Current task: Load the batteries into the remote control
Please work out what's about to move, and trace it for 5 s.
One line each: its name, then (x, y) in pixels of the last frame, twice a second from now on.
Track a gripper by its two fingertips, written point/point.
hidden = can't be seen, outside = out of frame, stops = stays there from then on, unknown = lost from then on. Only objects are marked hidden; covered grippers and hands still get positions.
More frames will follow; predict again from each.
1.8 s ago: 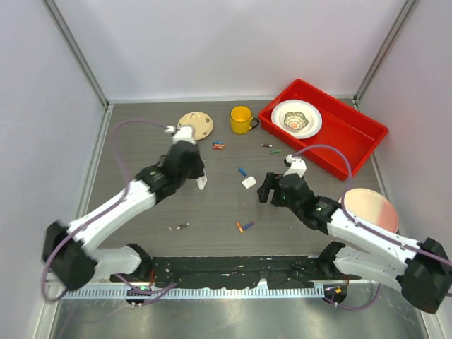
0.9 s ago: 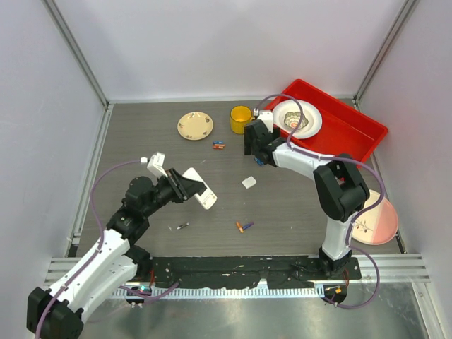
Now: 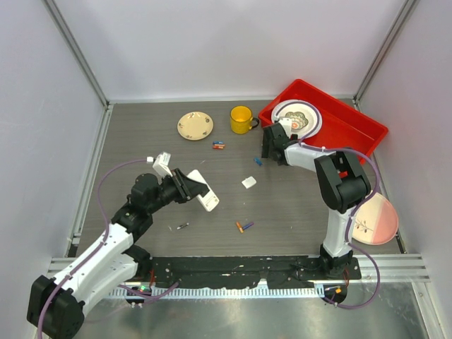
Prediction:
white remote control: (203, 191) (203, 191) (203, 191) (203, 191) (203, 191) (203, 191) (203, 191) (195, 189) (191, 188) (192, 191) (196, 195)
robot's left gripper: (203, 186)/(206, 185) (204, 186)/(206, 185) (204, 186)/(206, 186) (204, 186)/(206, 185) (205, 186)/(207, 186) (205, 187)/(207, 187) (205, 187)/(207, 186) (195, 182)/(198, 182) (190, 183)/(193, 182) (190, 183)/(192, 182) (199, 189)/(201, 188)
robot's right gripper: (269, 153)/(288, 155) (268, 151)/(284, 152) (274, 153)/(277, 153) (264, 155)/(275, 157) (272, 152)/(281, 152) (275, 150)/(279, 150) (271, 159)/(272, 159) (249, 191)/(250, 191) (250, 201)/(251, 203) (240, 191)/(252, 202) (251, 193)/(273, 187)

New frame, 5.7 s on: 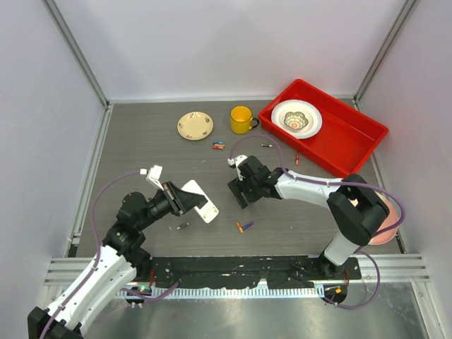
robot's right gripper: (240, 203)/(255, 192) (242, 203)/(255, 193) (242, 203)/(255, 194) (245, 204)/(255, 197) (239, 191)/(251, 194) (244, 198)/(254, 203) (241, 198)/(256, 204) (237, 186)/(252, 184) (242, 199)/(248, 195) stops

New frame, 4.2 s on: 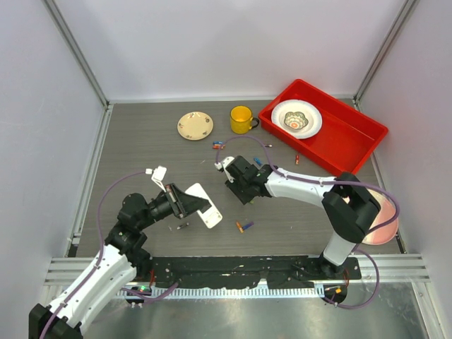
white remote control: (203, 206) (203, 206) (203, 206) (207, 205) (215, 202) (223, 199) (228, 205) (230, 208) stops
robot's left gripper: (206, 200)/(207, 200) (206, 200)/(207, 200) (206, 200)/(207, 200) (206, 200)/(207, 200) (213, 197)/(214, 197) (228, 192)/(229, 191) (234, 206)/(235, 205) (235, 207)/(236, 207) stops
robot's right gripper: (242, 198)/(247, 194) (244, 199)/(248, 195) (244, 200)/(248, 195) (245, 198)/(246, 197) (239, 177)/(240, 177) (235, 216)/(236, 215) (228, 220)/(228, 219) (222, 223)/(222, 221) (221, 227)/(221, 226) (223, 229)/(223, 228) (224, 232)/(224, 230)

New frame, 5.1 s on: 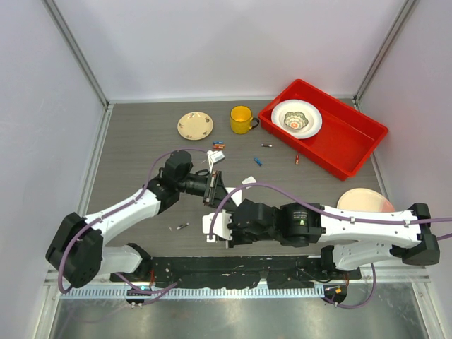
robot's right gripper: (225, 232)/(224, 230) (227, 233)/(227, 228) (229, 235)/(229, 226) (229, 234)/(230, 225) (230, 232)/(230, 226) (222, 220)/(223, 216) (224, 224)/(224, 220) (225, 230)/(226, 226) stops

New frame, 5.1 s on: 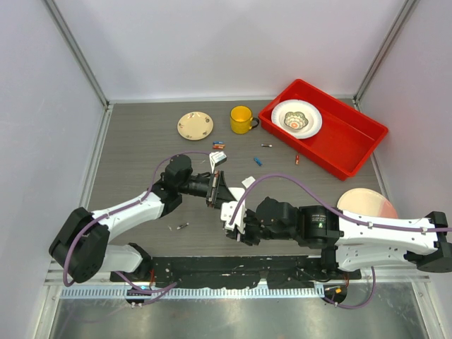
white remote control: (235, 212) (236, 212) (238, 210) (240, 205) stops
robot's left gripper: (241, 210)/(242, 209) (242, 210)/(242, 209) (243, 208)/(244, 207) (245, 202)/(246, 201) (247, 199)/(247, 198) stops
robot's right gripper: (227, 234)/(229, 224) (224, 234)/(228, 215) (228, 203)/(245, 186) (236, 212)/(253, 204) (231, 221)/(247, 214) (233, 219)/(248, 213) (233, 220)/(246, 215) stops

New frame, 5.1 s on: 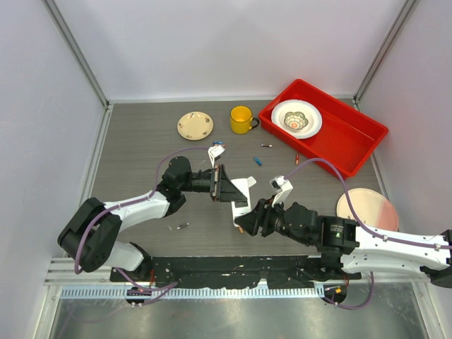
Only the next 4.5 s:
robot's right gripper: (236, 221)/(245, 217) (236, 223)/(245, 219) (235, 224)/(244, 219) (234, 224)/(245, 219) (234, 223)/(250, 216) (238, 214)/(250, 212) (237, 213)/(247, 211) (237, 213)/(248, 211) (238, 213)/(244, 212) (236, 211)/(249, 209)

